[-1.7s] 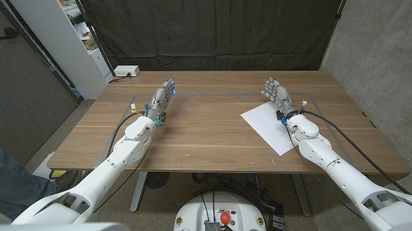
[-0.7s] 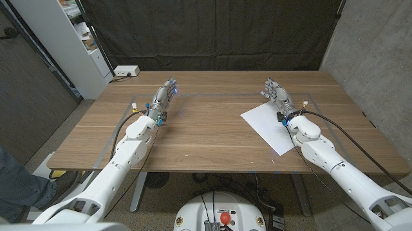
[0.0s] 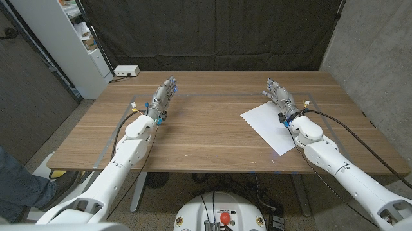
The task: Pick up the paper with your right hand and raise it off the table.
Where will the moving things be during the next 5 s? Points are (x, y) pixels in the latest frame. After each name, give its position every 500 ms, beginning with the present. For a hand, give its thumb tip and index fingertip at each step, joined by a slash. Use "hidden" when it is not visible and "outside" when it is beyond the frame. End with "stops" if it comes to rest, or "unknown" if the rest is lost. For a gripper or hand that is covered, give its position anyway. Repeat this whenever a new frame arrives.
right robot hand: (263, 92)/(269, 79) (265, 92)/(270, 79) (267, 91)/(271, 79) (269, 90)/(271, 78) (270, 90)/(271, 78) (270, 89)/(272, 78) (270, 87)/(272, 78) (267, 82)/(272, 78) (265, 83)/(271, 78) (263, 86)/(268, 79) (261, 89)/(266, 80)

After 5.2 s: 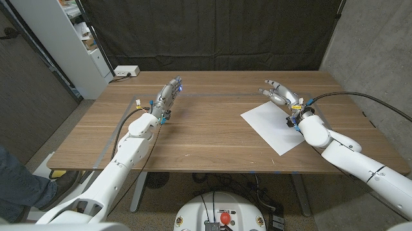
right robot hand: (259, 90)/(265, 81) (257, 92)/(264, 83) (257, 95)/(263, 85) (257, 99)/(262, 87) (257, 102)/(261, 90) (256, 106)/(260, 93) (257, 110)/(260, 96) (257, 114)/(261, 99) (258, 117)/(263, 102) (259, 120)/(264, 103) (259, 122)/(264, 105)

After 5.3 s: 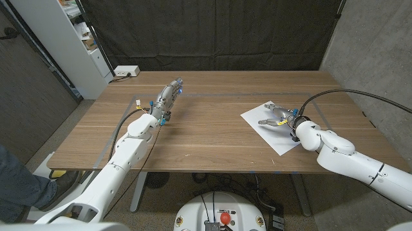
white sheet of paper: (276, 126) (276, 126) (277, 124) (277, 124) (278, 123) (278, 123) (279, 123) (280, 122) (277, 121) (276, 117) (276, 114)
right robot hand: (258, 123)/(265, 106) (259, 124)/(265, 108) (260, 125)/(266, 110) (261, 125)/(266, 112) (261, 124)/(265, 112) (261, 124)/(265, 112) (264, 122)/(266, 113) (267, 120)/(266, 113) (267, 117)/(265, 110) (266, 113)/(264, 105) (266, 109)/(264, 101)

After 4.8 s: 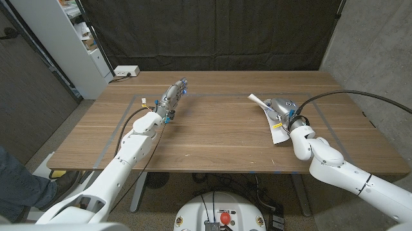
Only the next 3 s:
white sheet of paper: (276, 115) (276, 112) (274, 109) (272, 107) (271, 105) (270, 103) (269, 101)
right robot hand: (266, 110)/(264, 103) (265, 107)/(263, 99) (263, 103)/(260, 96) (261, 101)/(258, 94) (259, 99)/(256, 91) (258, 97)/(255, 89) (257, 95)/(254, 88)

